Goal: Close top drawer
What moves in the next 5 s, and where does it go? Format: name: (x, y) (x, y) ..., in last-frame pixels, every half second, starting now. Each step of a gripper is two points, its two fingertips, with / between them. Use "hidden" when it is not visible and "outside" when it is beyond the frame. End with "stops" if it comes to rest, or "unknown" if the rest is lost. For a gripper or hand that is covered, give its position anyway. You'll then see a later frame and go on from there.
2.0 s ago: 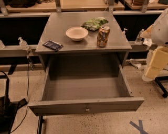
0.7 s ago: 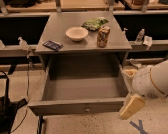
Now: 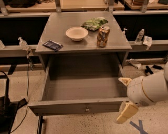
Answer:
gray wooden drawer: (86, 85) (86, 85) (86, 85) (86, 85) (86, 85) (85, 83) (85, 82) (85, 80) (85, 79) (85, 78) (85, 76)
robot gripper: (119, 79)/(116, 122) (115, 85)/(112, 123) (114, 83)/(110, 119) (112, 81)/(107, 115) (111, 78)/(102, 110) (110, 76)/(101, 108) (110, 74)/(101, 105) (110, 72)/(100, 102) (110, 70)/(100, 99) (110, 68)/(100, 96) (110, 66)/(101, 94)

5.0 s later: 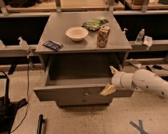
robot gripper: (110, 66)/(101, 94) (110, 66)/(100, 93) (110, 63)/(100, 90) (109, 64)/(100, 89) (108, 70)/(100, 91) (106, 76)/(101, 94) (103, 87)/(102, 94) (101, 92)/(100, 95) (99, 93)/(99, 95) (99, 91)/(99, 93) (99, 88)/(99, 90)

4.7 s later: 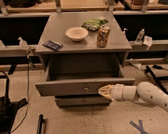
gray wooden drawer: (85, 74) (85, 73) (85, 72) (85, 71) (85, 70) (85, 69) (84, 68) (84, 67) (84, 65) stops
robot gripper: (99, 90)/(99, 92) (99, 87)/(99, 90) (99, 85)/(99, 87) (98, 83)/(98, 84) (97, 80)/(97, 82) (96, 78)/(96, 80) (96, 76)/(96, 78) (96, 75)/(96, 76) (96, 73)/(96, 75) (96, 72)/(96, 73) (96, 71)/(96, 73)

